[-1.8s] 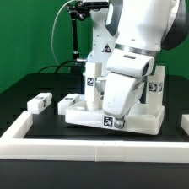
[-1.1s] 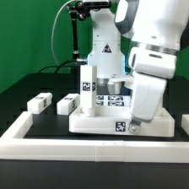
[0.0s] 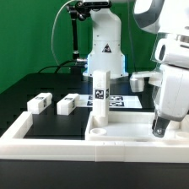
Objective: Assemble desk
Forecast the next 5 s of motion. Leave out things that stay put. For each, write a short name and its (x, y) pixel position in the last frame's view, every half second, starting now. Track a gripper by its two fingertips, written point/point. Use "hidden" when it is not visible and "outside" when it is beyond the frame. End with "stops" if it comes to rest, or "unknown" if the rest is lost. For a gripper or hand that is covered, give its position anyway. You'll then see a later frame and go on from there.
gripper: (159, 133)/(158, 129) (139, 118)/(139, 110) (112, 98)/(116, 92) (99, 99)/(115, 96) (84, 97)/(112, 98) (54, 94)/(89, 94) (51, 96)/(85, 97) (33, 97)/(61, 97) (33, 99)/(60, 98) (34, 101)/(59, 100) (43, 100)/(66, 98)

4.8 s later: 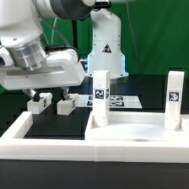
white desk leg: (68, 104) (68, 104) (68, 104) (68, 104) (68, 104) (68, 104) (68, 104) (66, 90) (62, 91) (59, 92) (55, 93)
gripper: (38, 100)/(62, 99) (48, 100)/(70, 98) (50, 99)/(71, 98) (51, 100)/(73, 99) (55, 102)/(76, 104) (54, 103)/(75, 105) (59, 103)/(69, 104) (58, 92)/(67, 92) (51, 84)/(61, 83) (49, 85)/(60, 84) (45, 84)/(57, 84)

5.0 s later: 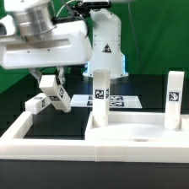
white desk leg: (55, 93) (54, 90) (71, 86) (97, 84) (118, 86) (151, 89) (178, 94) (179, 96) (187, 101) (186, 105) (186, 108)
gripper: (45, 84)/(57, 84) (46, 74)/(60, 74) (61, 70)/(75, 70) (94, 66)/(110, 65) (112, 66)/(129, 65) (150, 70)/(167, 69) (171, 73)/(187, 73) (174, 76)/outside (185, 80)/outside (183, 85)/outside (184, 88)/outside

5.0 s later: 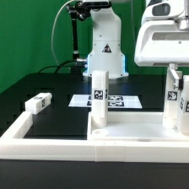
gripper: (184, 88)/outside (174, 88)/outside (168, 79)/outside (165, 76)/outside (166, 74)/outside (171, 84)/outside (181, 86)/outside (181, 86)/outside (181, 87)/outside (182, 88)/outside (176, 88)/outside

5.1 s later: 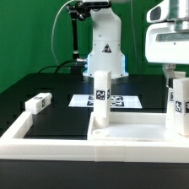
white desk leg: (183, 108) (183, 108) (183, 108) (184, 108) (185, 108) (185, 109) (187, 109) stops
gripper: (176, 87)/outside (172, 87)/outside (173, 88)/outside (178, 89)/outside (181, 89)/outside (181, 90)/outside (184, 90)/outside (181, 90)/outside (174, 89)/outside (175, 89)/outside (179, 89)/outside

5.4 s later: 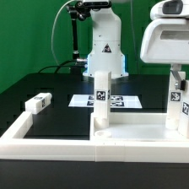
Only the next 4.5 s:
gripper: (183, 89)/outside (187, 89)/outside (187, 90)/outside (187, 89)/outside (186, 87)/outside (181, 87)/outside (177, 88)/outside (181, 88)/outside (185, 88)/outside (185, 88)/outside

